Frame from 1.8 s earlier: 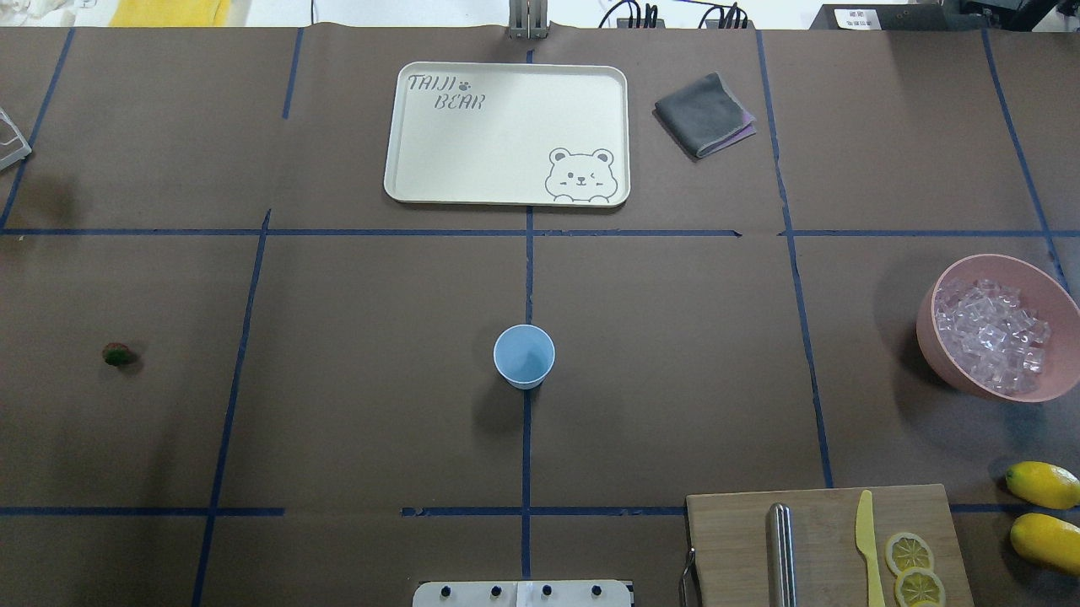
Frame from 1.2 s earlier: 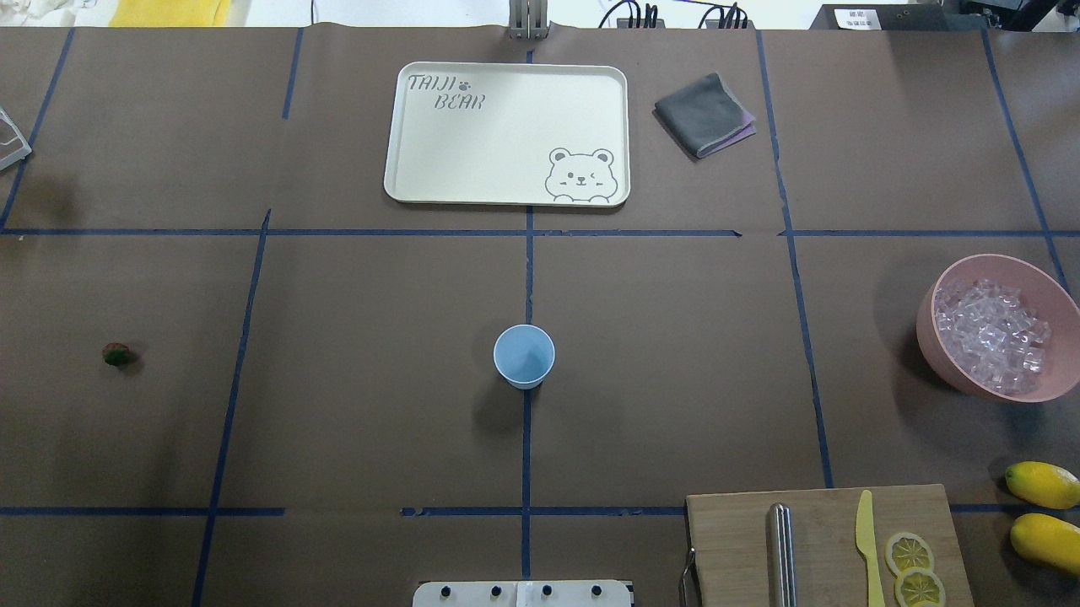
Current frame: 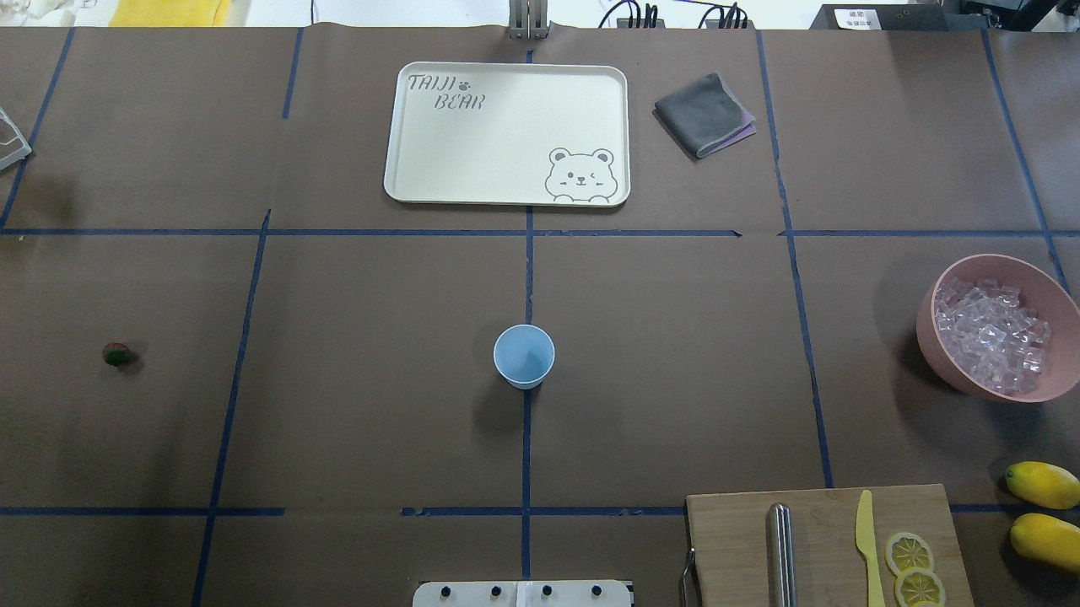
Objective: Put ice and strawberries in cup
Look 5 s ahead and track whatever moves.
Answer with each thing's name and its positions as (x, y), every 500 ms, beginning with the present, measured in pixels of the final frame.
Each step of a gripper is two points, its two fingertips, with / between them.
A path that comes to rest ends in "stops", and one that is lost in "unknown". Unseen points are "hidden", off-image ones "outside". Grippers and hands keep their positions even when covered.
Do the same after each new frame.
clear ice cube: (972, 315) (972, 315) (972, 315) (972, 315) (972, 315) (972, 315) (972, 315) (973, 313) (999, 278) (943, 236) (805, 269)
robot's right gripper: outside outside (1004, 294)/(1051, 259) (986, 307)/(1034, 274) (962, 314)/(1010, 281) (959, 320)/(1004, 289) (960, 316)/(988, 296) (965, 307)/(979, 297) (992, 271)/(1007, 264) (930, 224)/(947, 223) (799, 230)/(816, 228)

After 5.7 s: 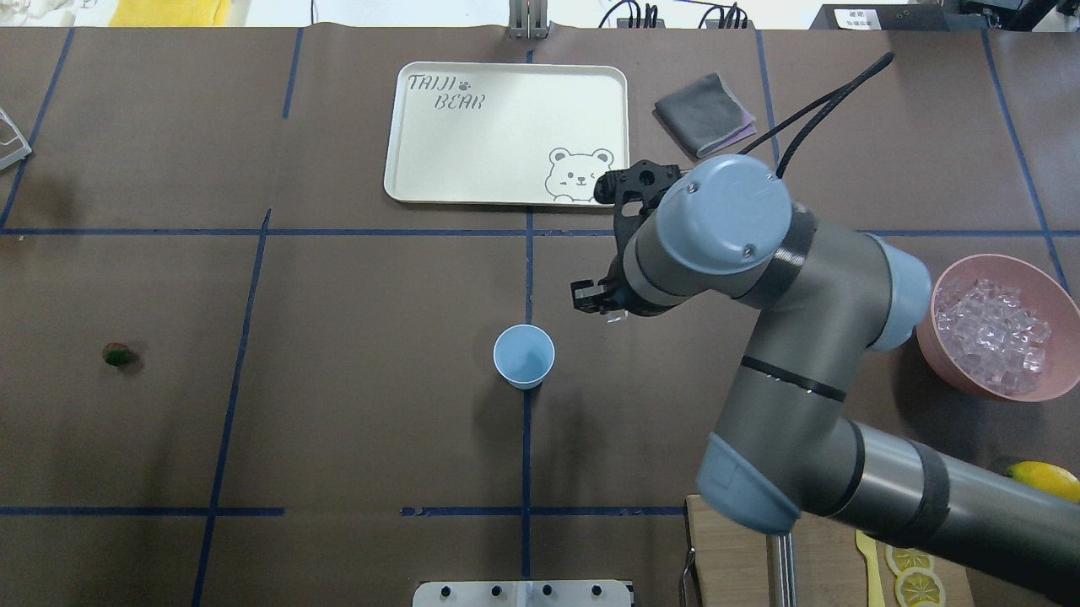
clear ice cube: (616, 314) hidden hidden hidden (525, 359) stops
robot's right gripper: (602, 307)/(622, 304) (513, 335)/(532, 334) (510, 341)/(531, 339) (491, 344)/(553, 339) (535, 323)/(606, 312) (682, 278)/(748, 255) (872, 268)/(931, 233) (980, 280)/(1035, 241) (1005, 299)/(1046, 250) (1009, 310)/(1038, 257) (986, 323)/(1014, 276)

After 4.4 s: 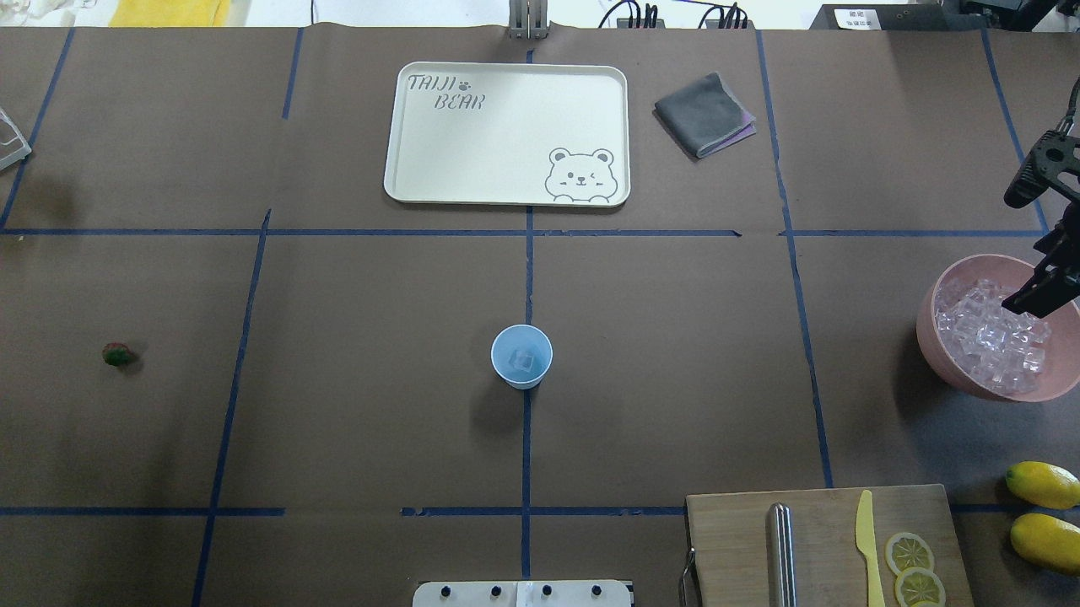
clear ice cube: (985, 347) (985, 347) (985, 347) (985, 347) (985, 347) (985, 347) (985, 347) (984, 333) (969, 293) (905, 253) (772, 262)
robot's right gripper: (1010, 309)/(1039, 255) (989, 321)/(1017, 273) (972, 337)/(999, 294) (968, 350)/(991, 309) (975, 356)/(996, 318) (976, 356)/(993, 325) (979, 348)/(986, 336) (982, 336)/(990, 324) (969, 288)/(983, 279) (894, 243)/(911, 241) (757, 259)/(775, 258)

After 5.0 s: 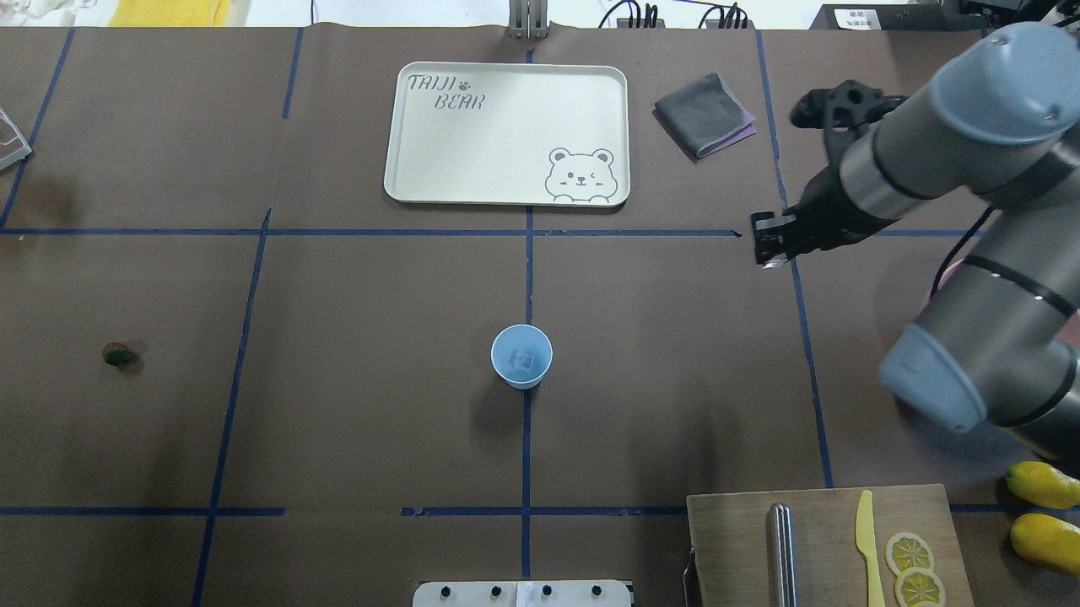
clear ice cube: (773, 261) (622, 313) hidden hidden hidden (513, 359) stops
robot's right gripper: (758, 258)/(776, 257) (608, 310)/(628, 310) (516, 332)/(535, 332) (511, 343)/(530, 343) (491, 346)/(551, 345) (528, 324)/(600, 316) (669, 291)/(736, 267) (837, 271)/(895, 239) (971, 295)/(1022, 258) (1000, 312)/(1046, 278) (1012, 317)/(1058, 287)

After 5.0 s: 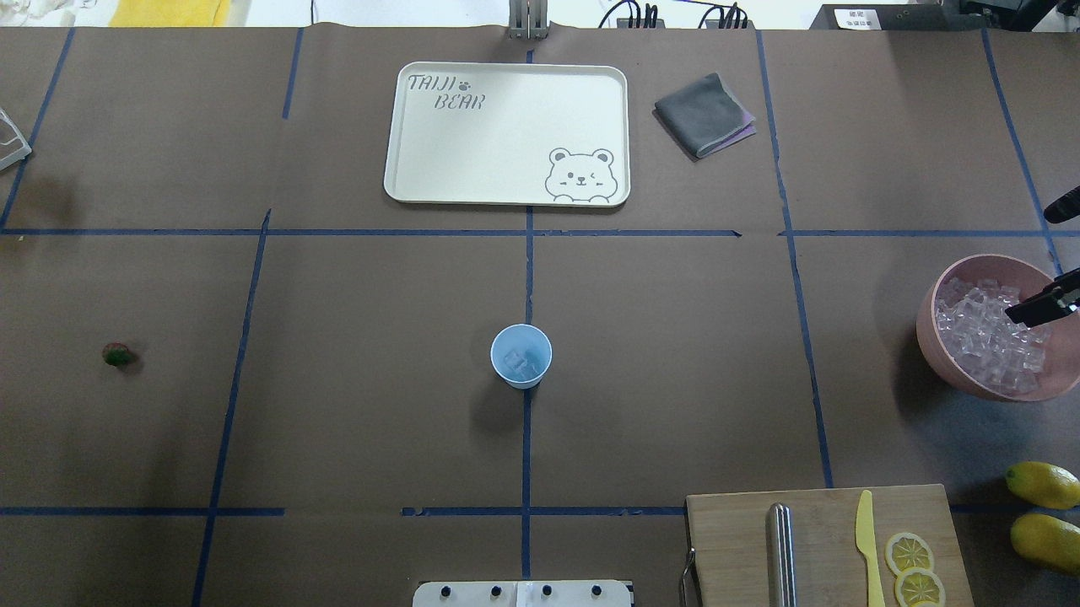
clear ice cube: (1016, 336) (1016, 336) (1016, 336) (1016, 336) (1015, 329) (986, 305) (936, 270) (864, 244) (755, 247) (660, 282) (562, 307)
robot's right gripper: (1012, 317)/(1058, 287) (1004, 326)/(1047, 299) (999, 332)/(1040, 306) (1007, 332)/(1030, 318) (1011, 329)/(1025, 321) (995, 303)/(1011, 297) (934, 252)/(952, 251) (843, 242)/(860, 239) (743, 245)/(762, 240) (643, 288)/(662, 285) (548, 307)/(568, 306)

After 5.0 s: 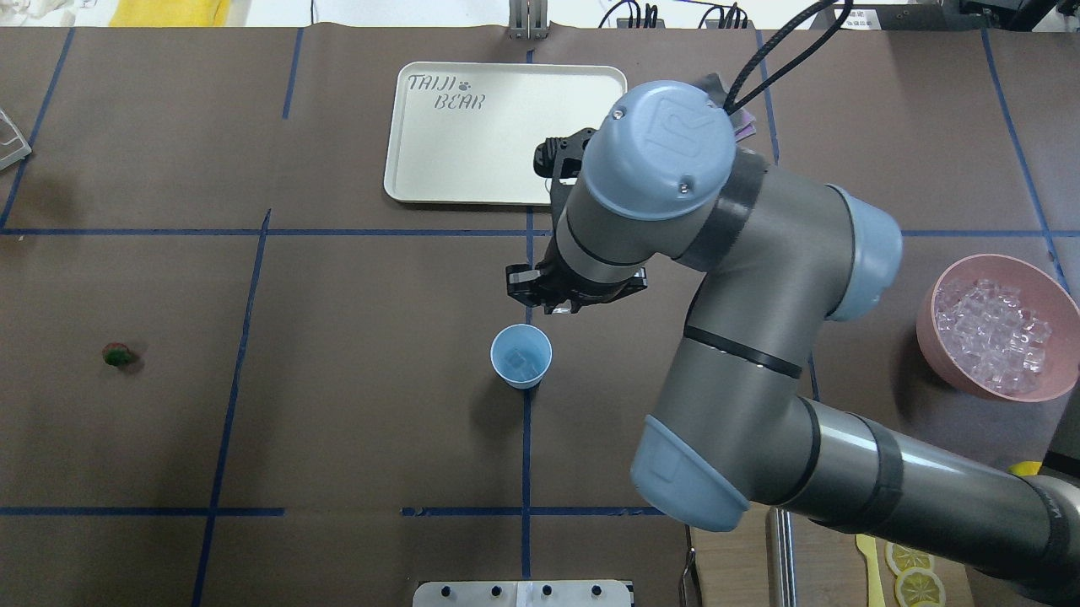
clear ice cube: (562, 307) (519, 336) hidden (528, 363) stops
robot's right gripper: (549, 307)/(569, 306) (505, 330)/(524, 329) (509, 352)/(528, 349) (498, 355)/(536, 350) (485, 339)/(558, 330) (581, 247)/(652, 233) (775, 172)/(838, 146) (1013, 176)/(1074, 149) outside outside outside

